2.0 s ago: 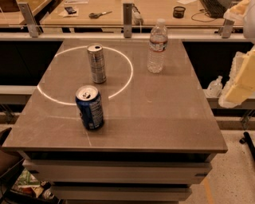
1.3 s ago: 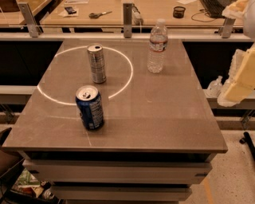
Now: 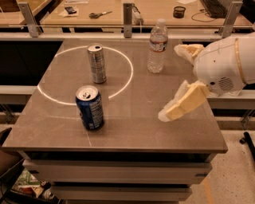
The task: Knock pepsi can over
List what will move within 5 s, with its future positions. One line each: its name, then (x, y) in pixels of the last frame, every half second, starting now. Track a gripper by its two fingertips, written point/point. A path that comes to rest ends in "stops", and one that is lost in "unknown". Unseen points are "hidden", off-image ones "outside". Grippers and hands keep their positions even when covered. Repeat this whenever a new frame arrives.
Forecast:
robot gripper: (161, 117)/(176, 49) (135, 116)/(154, 52) (108, 115)/(131, 54) (105, 114)/(130, 53) (102, 112)/(127, 56) (101, 116)/(127, 61) (102, 121)/(128, 65) (96, 127)/(122, 73) (90, 128)/(112, 79) (85, 124)/(103, 85) (86, 112)/(95, 91)

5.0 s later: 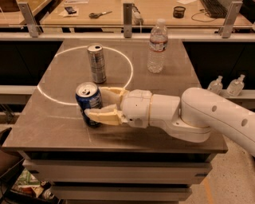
blue pepsi can: (90, 105) (90, 104) (90, 103) (93, 100) (100, 92) (105, 93) (103, 98) (102, 101) (109, 100) (116, 99) (114, 103)
robot gripper: (86, 112)/(95, 91) (86, 111)/(95, 90) (86, 110)/(95, 89) (89, 107)/(97, 86) (96, 98)/(103, 79) (99, 99)/(105, 80) (95, 105)/(102, 86) (94, 110)/(102, 91) (102, 109)/(108, 91) (109, 108)/(114, 91) (108, 113)/(111, 96)

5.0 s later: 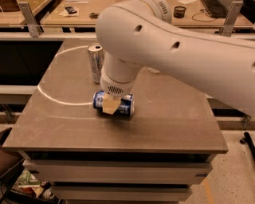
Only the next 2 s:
blue pepsi can: (114, 103) (111, 101) (110, 101) (109, 103) (108, 108)
robot gripper: (108, 113)/(111, 96) (105, 111)/(108, 94) (104, 111)/(107, 94) (103, 114)/(107, 94) (102, 120)/(108, 90)

